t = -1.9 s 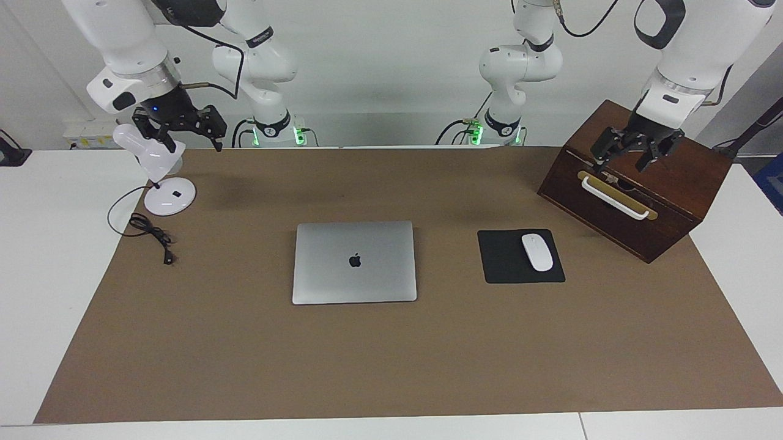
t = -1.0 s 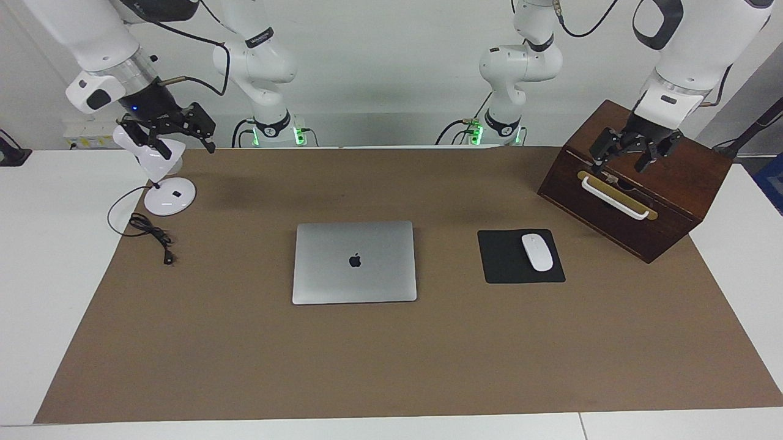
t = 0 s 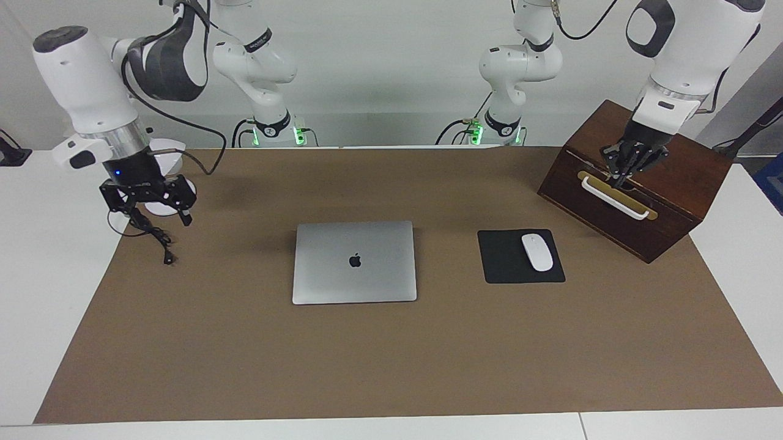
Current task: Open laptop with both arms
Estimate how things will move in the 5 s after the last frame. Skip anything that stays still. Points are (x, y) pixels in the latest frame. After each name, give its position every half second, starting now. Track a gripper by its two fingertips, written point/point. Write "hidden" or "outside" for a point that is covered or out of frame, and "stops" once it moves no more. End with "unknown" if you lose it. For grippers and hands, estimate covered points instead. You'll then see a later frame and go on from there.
robot's left gripper: (611, 184)/(618, 184) (590, 197)/(590, 197) (536, 203)/(537, 203) (503, 213)/(503, 213) (476, 224)/(476, 224) (446, 228)/(446, 228) (419, 231)/(419, 231) (412, 230)/(412, 230) (406, 237)/(406, 237) stops
robot's right gripper: (142, 221)/(186, 219) (202, 273)/(236, 269) (297, 261)/(315, 265) (343, 231)/(357, 234) (353, 214)/(364, 218) (346, 211)/(356, 216) (340, 215)/(351, 220) (332, 221)/(343, 227) (331, 227)/(342, 232) (335, 230)/(347, 234) (341, 234)/(354, 237)

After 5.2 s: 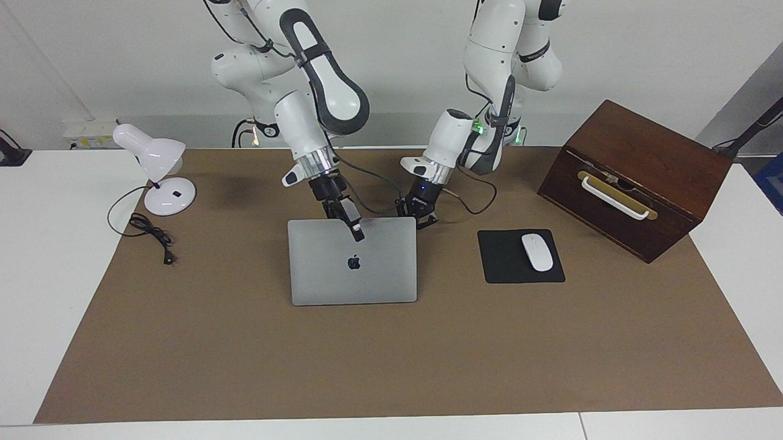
robot's left gripper: (404, 239)/(405, 240) (404, 239)/(404, 240) (404, 239)/(404, 240) (404, 239)/(404, 240) (404, 239)/(405, 240) (406, 241)/(406, 241) (414, 239)/(414, 239) (444, 233)/(444, 233) (484, 233)/(484, 233) (544, 219)/(544, 219) (593, 199)/(600, 199)
robot's right gripper: (347, 238)/(359, 240) (331, 262)/(343, 261) (321, 274)/(331, 274) (338, 268)/(350, 265) (349, 247)/(366, 232) (249, 293)/(283, 275) (189, 281)/(233, 267) (170, 218)/(215, 210) (170, 159)/(213, 159) (154, 149)/(199, 151) (158, 141)/(202, 143)

